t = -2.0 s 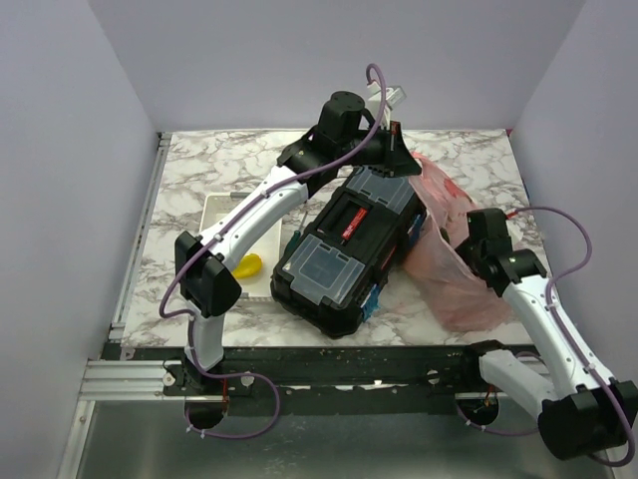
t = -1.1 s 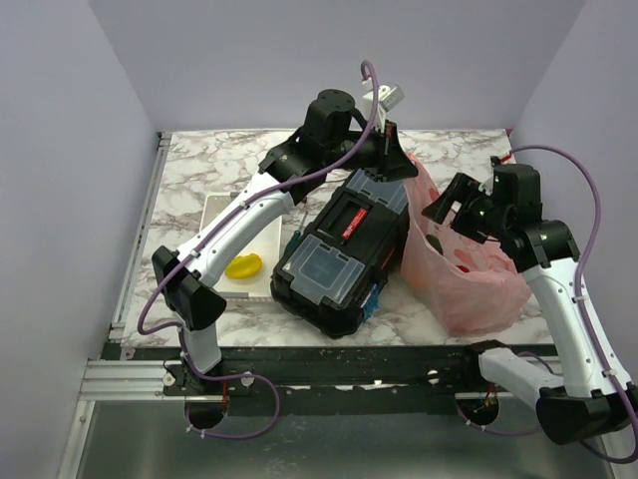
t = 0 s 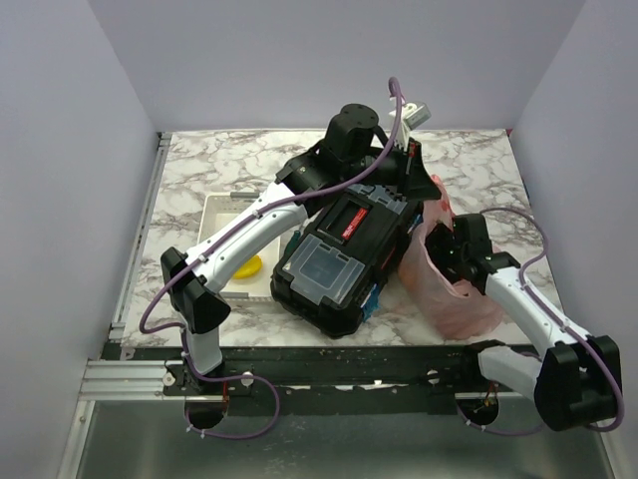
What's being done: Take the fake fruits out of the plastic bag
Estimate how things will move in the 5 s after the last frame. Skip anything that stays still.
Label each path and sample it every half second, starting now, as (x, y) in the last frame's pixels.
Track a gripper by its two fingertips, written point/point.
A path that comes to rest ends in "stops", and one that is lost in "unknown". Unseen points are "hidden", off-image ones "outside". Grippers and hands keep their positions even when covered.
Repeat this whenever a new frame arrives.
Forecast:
pink plastic bag: (450, 269) (451, 266) (452, 263) (456, 263) stops
fake orange: hidden hidden (446, 241) (456, 205) (467, 179) (387, 161) (273, 192) (251, 219) (258, 234) (264, 225) (264, 223)
robot's left gripper: (441, 193)/(441, 193) (442, 196)/(442, 196) (427, 194)/(427, 194) (421, 192)/(422, 192) (387, 170)/(413, 188) (260, 166)/(301, 191) (150, 188)/(203, 193) (150, 186)/(203, 188) (153, 184)/(203, 183) (154, 183)/(204, 182) (162, 181)/(213, 181)
robot's right gripper: (411, 256)/(431, 274) (414, 261)/(425, 271) (435, 236)/(447, 246) (461, 198)/(476, 206) (469, 187)/(486, 194) (399, 141)/(412, 146) (255, 192)/(272, 187) (242, 218)/(259, 212) (248, 233)/(267, 224) (246, 226)/(272, 213) (274, 182)/(309, 171)

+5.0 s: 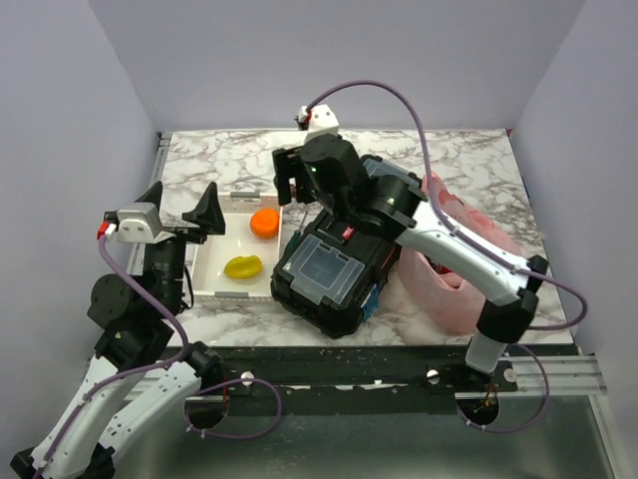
fake red apple: (456, 270) (456, 270) hidden (456, 270) hidden hidden hidden hidden hidden hidden (447, 252)
robot's left gripper: (163, 181)/(214, 181) (221, 170)/(267, 182) (251, 175)/(291, 191) (261, 176)/(299, 196) (384, 194)/(410, 219) (430, 180)/(454, 200) (427, 180)/(427, 180) (426, 178)/(427, 178) (422, 186)/(423, 186) (422, 185)/(422, 185) (419, 192)/(426, 197)
robot's right gripper: (276, 182)/(310, 171) (409, 200)/(443, 203) (424, 254)/(454, 264) (421, 249)/(444, 260) (428, 278)/(454, 295) (435, 277)/(462, 299) (434, 282)/(463, 302) (435, 291)/(463, 309) (428, 302)/(446, 314) (436, 257)/(451, 272) (449, 223)/(466, 238)

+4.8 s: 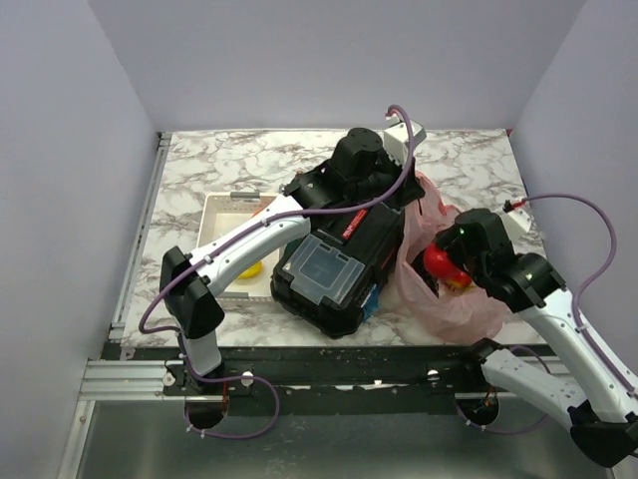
fake red apple: (442, 259) (457, 240) (446, 165) (333, 165) (266, 205) (251, 245) (263, 244) (263, 244) hidden hidden hidden
robot's left gripper: (424, 192)/(424, 192) (399, 173)/(421, 188) (305, 144)/(343, 173) (208, 168)/(258, 183) (123, 199)/(173, 193) (133, 194)/(182, 186) (133, 194)/(182, 186) (198, 164)/(243, 168) (360, 186)/(383, 204) (402, 200)/(427, 225) (404, 192)/(431, 212)
robot's right gripper: (442, 236)/(458, 251) (457, 211)/(476, 224) (441, 131)/(462, 143) (339, 105)/(361, 111) (230, 202)/(251, 197) (235, 236)/(254, 226) (225, 220)/(257, 204) (321, 164)/(366, 158) (428, 246)/(465, 256) (429, 267)/(463, 286) (433, 246)/(465, 265)

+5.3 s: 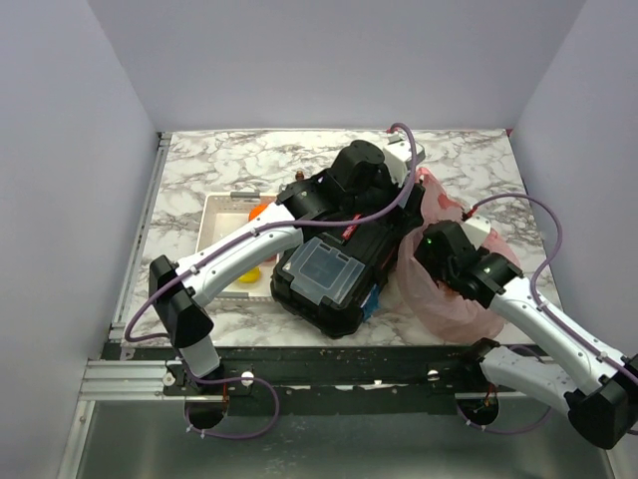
pink plastic bag: (458, 261) (457, 261) (457, 260) (459, 256) (459, 260) (457, 262) (454, 265) (453, 265) (451, 269) stops
robot's left gripper: (398, 200)/(422, 221) (381, 203)/(410, 226) (381, 205)/(413, 223) (394, 199)/(425, 212) (405, 199)/(435, 214) (426, 201)/(430, 204) (406, 225)/(406, 226) (401, 224)/(401, 224) (399, 212)/(399, 212) (394, 234)/(394, 234) (391, 239)/(391, 239)
robot's right gripper: (419, 256)/(452, 271) (420, 254)/(453, 270) (427, 244)/(455, 265) (426, 229)/(450, 249) (432, 235)/(455, 251) (425, 239)/(452, 254) (418, 241)/(443, 253) (428, 242)/(432, 245) (446, 239)/(448, 240) (446, 238)/(449, 239) (434, 255)/(453, 273)

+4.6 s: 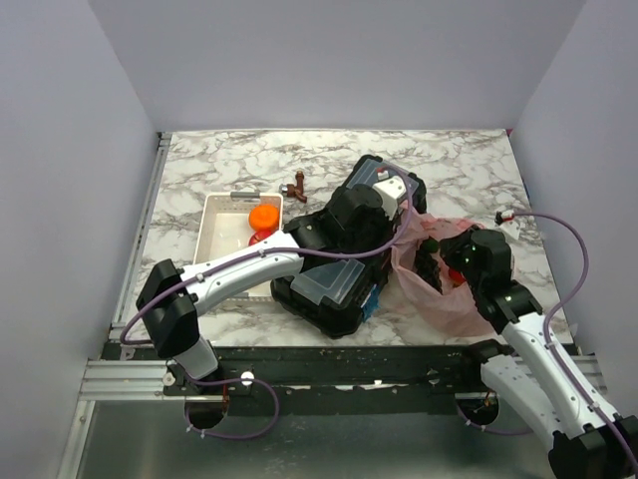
dark green fake avocado: (429, 246) hidden hidden hidden hidden hidden hidden hidden (456, 184) (375, 164) (272, 197)
robot's left gripper: (393, 235)/(393, 235) (390, 241)/(391, 241) (388, 246)/(389, 246) (386, 249)/(386, 250) (387, 256)/(388, 256) (385, 261)/(385, 261) (384, 262)/(384, 262) (383, 252)/(391, 260) (363, 229)/(392, 255) (286, 213)/(318, 238) (241, 206)/(272, 240)
robot's right gripper: (443, 241)/(448, 244) (434, 254)/(454, 275) (430, 252)/(454, 274) (426, 239)/(444, 259) (424, 231)/(443, 253) (418, 231)/(433, 249) (431, 237)/(447, 252) (448, 215)/(467, 228) (452, 165)/(471, 177) (364, 149)/(381, 157) (236, 194)/(258, 192)

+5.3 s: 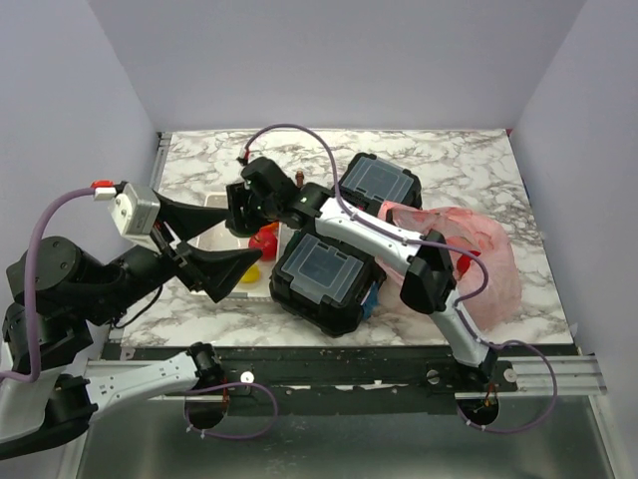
pink plastic bag: (454, 265) (454, 265) (454, 265) (454, 265) (454, 265) (454, 265) (452, 267) (447, 271) (443, 275) stops
dark green fake avocado: (242, 223) hidden (231, 243) hidden hidden (219, 245) stops
dark fake grapes: hidden (430, 272) (430, 272) (430, 272) (430, 272) (430, 272) (430, 274) (429, 277) (429, 280) (434, 285) (431, 287)
robot's left gripper: (231, 211)/(262, 248) (224, 207)/(255, 247) (271, 179)/(306, 216) (358, 183)/(395, 206) (374, 200)/(408, 220) (378, 225)/(400, 239) (370, 226)/(397, 243) (371, 229)/(392, 239) (380, 237)/(380, 237) stops
robot's right gripper: (227, 227)/(248, 221) (224, 248)/(252, 236) (271, 177)/(304, 172) (417, 217)/(450, 223) (426, 262)/(458, 274) (430, 247)/(454, 257) (426, 290)/(435, 296) (415, 310)/(423, 317) (413, 282)/(431, 299) (426, 262)/(450, 278) (419, 267)/(438, 279)

